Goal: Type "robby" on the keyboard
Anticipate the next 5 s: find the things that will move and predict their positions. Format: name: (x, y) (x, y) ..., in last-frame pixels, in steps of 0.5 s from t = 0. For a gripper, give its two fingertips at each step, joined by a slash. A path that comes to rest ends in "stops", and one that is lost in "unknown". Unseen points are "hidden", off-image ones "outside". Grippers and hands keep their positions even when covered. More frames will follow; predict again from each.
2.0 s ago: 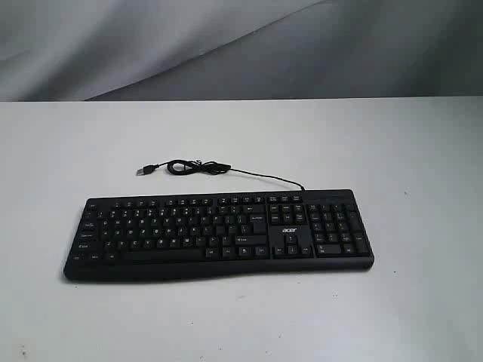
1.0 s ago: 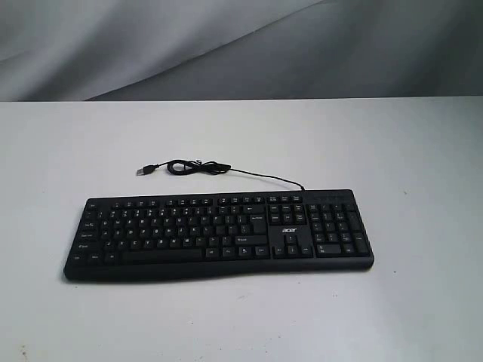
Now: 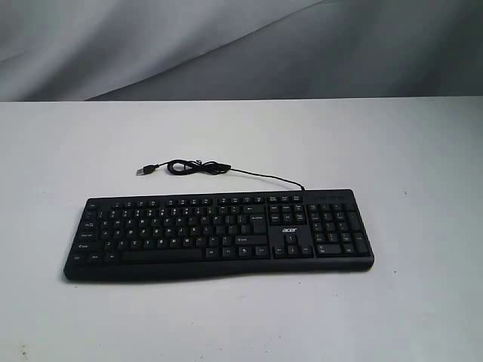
robot's right gripper: outside outside outside (279, 117)/(279, 117) (155, 196)/(155, 196) (132, 197)/(132, 197) (131, 210)/(131, 210) (133, 209)/(133, 209) (135, 214)/(135, 214) (135, 215)/(135, 215) (133, 199)/(133, 199)

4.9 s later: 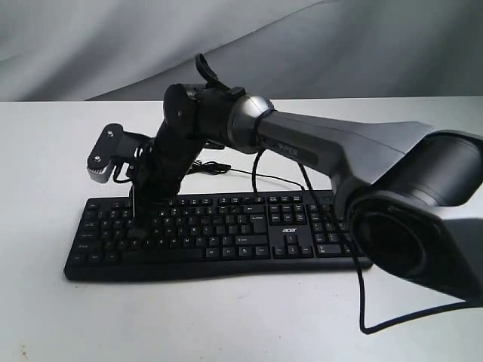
robot's right gripper: (136, 211)/(136, 211) (167, 195)/(167, 195) (188, 206)/(188, 206) (194, 207)/(194, 207) (195, 208)/(195, 208) (195, 211)/(195, 211) (195, 211)/(195, 211) (195, 209)/(195, 209) (159, 212)/(159, 212) (152, 222)/(152, 222) (149, 231)/(149, 231)

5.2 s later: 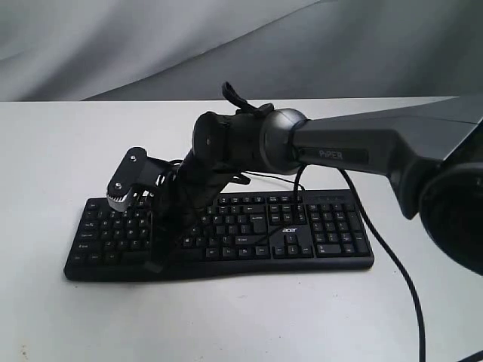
robot's right gripper: (151, 237)/(151, 237) (152, 238)/(152, 238) (152, 238)/(152, 238) (153, 241)/(153, 241) (154, 231)/(154, 231) (154, 231)/(154, 231) (153, 232)/(153, 232) (162, 225)/(162, 225) (167, 198)/(167, 198) (161, 210)/(161, 210) (159, 212)/(159, 212)

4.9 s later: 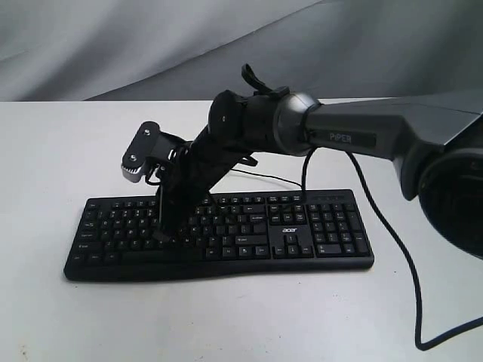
robot's right gripper: (158, 209)/(158, 209) (159, 212)/(159, 212) (160, 215)/(160, 215) (160, 217)/(160, 217) (163, 88)/(163, 88) outside outside outside outside outside outside

